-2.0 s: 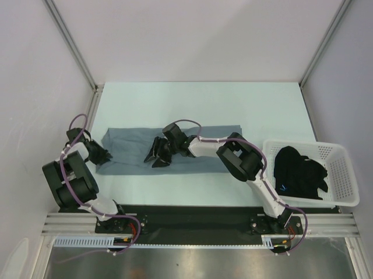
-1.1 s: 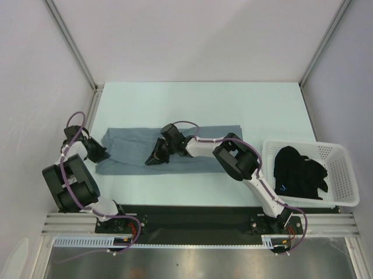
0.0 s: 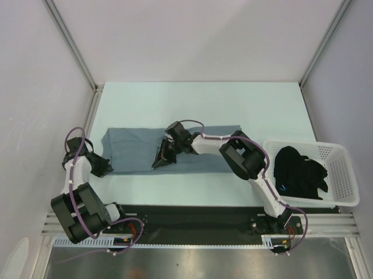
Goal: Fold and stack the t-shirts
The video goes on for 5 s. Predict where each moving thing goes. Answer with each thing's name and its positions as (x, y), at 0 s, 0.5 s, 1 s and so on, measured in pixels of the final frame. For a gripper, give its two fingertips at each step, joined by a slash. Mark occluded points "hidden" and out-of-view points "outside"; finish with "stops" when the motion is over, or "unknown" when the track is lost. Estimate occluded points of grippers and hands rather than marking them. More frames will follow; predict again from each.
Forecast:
robot's left gripper: (112, 170)/(112, 170) (114, 175)/(114, 175) (112, 163)/(112, 163) (111, 152)/(111, 152) (111, 148)/(111, 148) (113, 146)/(115, 143) (125, 157)/(131, 149) (118, 163)/(122, 155) (118, 165)/(119, 163) (115, 161)/(116, 161) (112, 155)/(113, 154)
robot's right gripper: (154, 167)/(154, 167) (158, 168)/(158, 168) (156, 160)/(156, 160) (154, 154)/(154, 154) (154, 147)/(155, 148) (155, 140)/(160, 143) (174, 134)/(180, 136) (188, 138)/(192, 139) (172, 139)/(173, 140) (173, 149)/(174, 150) (182, 139)/(184, 140)

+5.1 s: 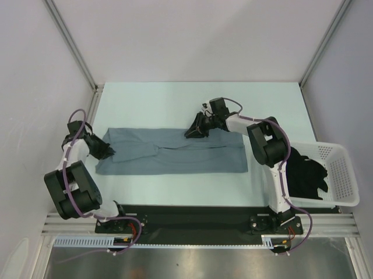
robot's left gripper: (114, 153)/(114, 152) (142, 143)/(144, 141) (183, 135)/(185, 133) (184, 141)/(186, 140) (181, 141)/(183, 139) (150, 126)/(155, 122) (105, 168)/(111, 157) (110, 154)/(119, 143) (105, 129)/(112, 125) (106, 131)/(114, 126) (102, 135)/(112, 130)
robot's right gripper: (184, 136)/(186, 137) (189, 150)/(190, 151) (202, 135)/(203, 137) (214, 145)/(215, 147) (227, 145)/(229, 146) (236, 145)/(238, 146) (225, 129)/(236, 130) (213, 134)/(226, 133) (205, 144)/(218, 141) (206, 141)/(219, 140) (205, 141)/(219, 139)

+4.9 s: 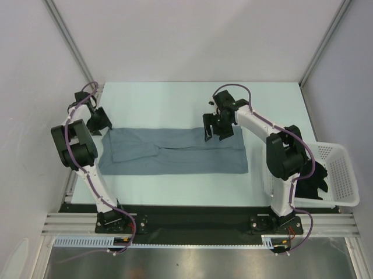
blue-grey t-shirt: (173, 151) (173, 151) (175, 143) (177, 137) (177, 136) (177, 136) (177, 136) (177, 136) (177, 136) (171, 143) (167, 151)
robot's left gripper: (102, 134)/(111, 129) (107, 132)/(110, 130) (118, 114)/(118, 114) (139, 88)/(139, 88) (120, 93)/(132, 85) (188, 159)/(197, 152) (213, 186)/(218, 179) (219, 184)/(222, 178) (220, 181)/(220, 181) (191, 195)/(191, 195) (173, 214)/(173, 214)
robot's right gripper: (206, 140)/(219, 139) (205, 141)/(218, 140) (208, 140)/(222, 139) (221, 120)/(234, 122) (226, 129)/(240, 131) (231, 129)/(246, 131) (238, 138)/(254, 141) (239, 142)/(255, 145) (239, 143)/(255, 146) (232, 157)/(248, 159) (218, 181)/(228, 180)

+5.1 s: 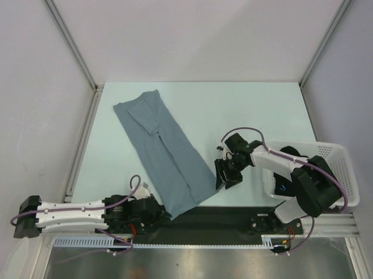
blue-grey t-shirt: (166, 153) (166, 154) (166, 154) (167, 156) (169, 159) (169, 159) (170, 158) (175, 154) (179, 150) (185, 147) (188, 145)
robot's left gripper: (170, 216)/(170, 216) (170, 216)/(170, 216) (170, 217)/(170, 217) (168, 220)/(170, 219) (168, 178)/(177, 174) (131, 126)/(142, 118) (119, 128)/(125, 121) (129, 112)/(129, 111) (150, 98)/(150, 98) (172, 92)/(172, 92) (154, 97)/(158, 93)
robot's right gripper: (217, 188)/(225, 188) (214, 189)/(223, 188) (218, 196)/(218, 196) (219, 203)/(224, 203) (195, 139)/(210, 139) (174, 110)/(185, 112) (166, 113)/(171, 115) (169, 114)/(170, 115) (190, 110)/(190, 110) (210, 106)/(210, 106) (214, 106)/(225, 111)

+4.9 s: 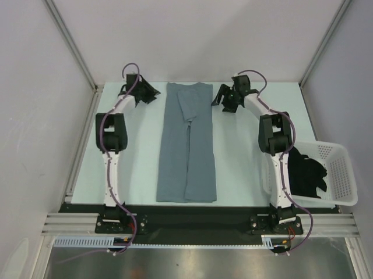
blue-grey t-shirt: (188, 145) (188, 145) (188, 145) (188, 145) (188, 145) (188, 144) (188, 136) (188, 123) (188, 121) stops
robot's left gripper: (156, 96)/(160, 92) (154, 155)/(162, 152) (153, 189)/(159, 186) (158, 191)/(163, 188) (157, 196)/(162, 192) (160, 197)/(161, 197) (165, 174)/(165, 174) (167, 125)/(167, 125) (167, 122)/(167, 122) (165, 124)/(165, 124) (163, 122)/(165, 120)
robot's right gripper: (212, 104)/(223, 109) (220, 154)/(235, 156) (216, 193)/(225, 197) (207, 194)/(212, 197) (208, 195)/(213, 198) (211, 199)/(212, 199) (208, 171)/(208, 171) (208, 128)/(208, 128) (210, 126)/(210, 126) (210, 122)/(210, 122) (210, 118)/(212, 120)

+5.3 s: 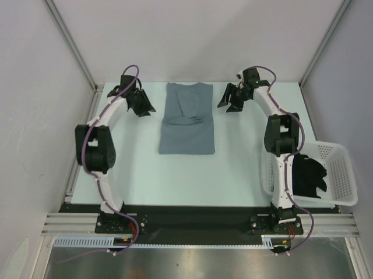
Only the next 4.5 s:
robot's left gripper: (151, 114)/(155, 111) (178, 127)/(180, 126) (177, 119)/(179, 117) (167, 111)/(173, 108) (162, 115)/(168, 113) (166, 118)/(169, 116) (168, 118)/(168, 118) (166, 117)/(166, 117) (164, 111)/(166, 110) (162, 117)/(165, 115)
robot's right gripper: (217, 107)/(226, 111) (196, 126)/(197, 127) (199, 121)/(199, 121) (206, 112)/(212, 116) (208, 117)/(213, 120) (209, 116)/(212, 118) (210, 117)/(210, 117) (215, 118)/(215, 118) (213, 112)/(215, 113) (217, 116)/(224, 120)

